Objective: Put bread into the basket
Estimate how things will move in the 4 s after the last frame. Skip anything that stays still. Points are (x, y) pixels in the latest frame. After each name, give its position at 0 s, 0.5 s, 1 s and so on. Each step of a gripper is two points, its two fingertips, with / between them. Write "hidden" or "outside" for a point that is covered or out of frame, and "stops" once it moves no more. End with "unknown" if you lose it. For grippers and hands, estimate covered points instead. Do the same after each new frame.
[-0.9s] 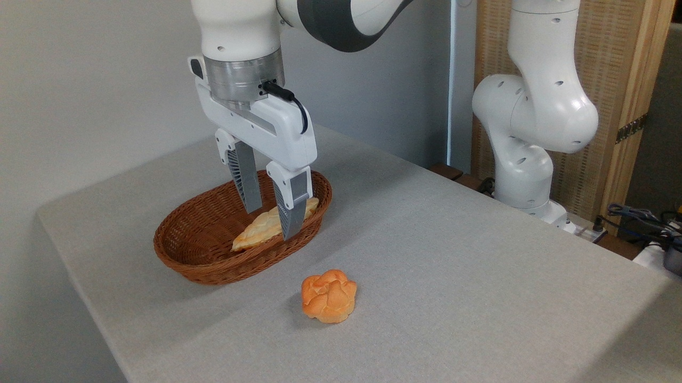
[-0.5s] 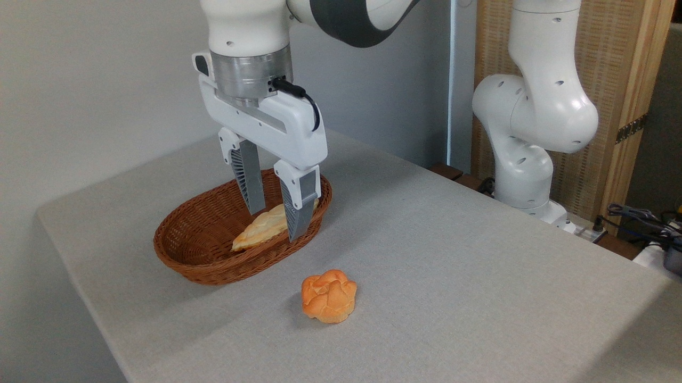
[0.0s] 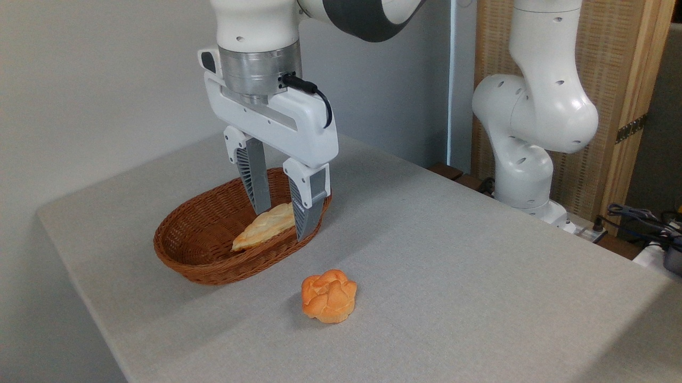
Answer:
round orange bread roll: (328, 296) (328, 296) (328, 296) (327, 295) (314, 285) (286, 262) (259, 240) (231, 229) (205, 235)
robot gripper: (262, 213)/(303, 238) (285, 240)/(323, 270) (306, 267)/(340, 300) (315, 283)/(347, 315) (305, 275)/(333, 305) (280, 252)/(303, 277) (254, 230)/(273, 249) (235, 210)/(253, 227) (226, 195)/(248, 215)

